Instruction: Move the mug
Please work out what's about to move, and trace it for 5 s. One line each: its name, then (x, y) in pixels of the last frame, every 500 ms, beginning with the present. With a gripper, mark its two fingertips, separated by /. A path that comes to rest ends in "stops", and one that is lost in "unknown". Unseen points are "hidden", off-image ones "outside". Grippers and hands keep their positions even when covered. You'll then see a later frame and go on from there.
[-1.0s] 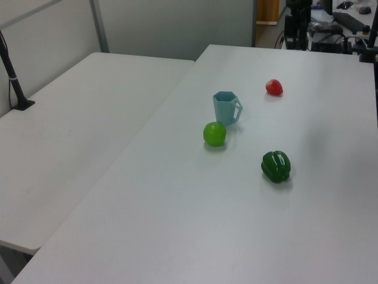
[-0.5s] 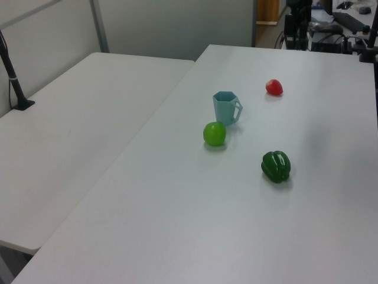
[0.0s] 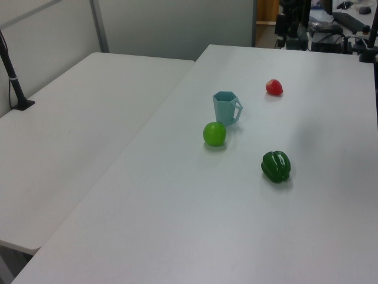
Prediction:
light blue hexagonal mug: (226, 108) (226, 108) (226, 108) (226, 108) (226, 108) (226, 107) (226, 104) (230, 93) (248, 93) (273, 109) (275, 119)
gripper: (293, 38)/(281, 47) (277, 58)/(268, 68) (265, 77)/(255, 87) (258, 94)/(244, 103) (252, 102)/(238, 110) (244, 112)/(235, 117) (241, 114)/(237, 116) (240, 104)/(236, 107) (269, 92)/(265, 95) (298, 114)/(295, 118) (294, 125)/(291, 128)

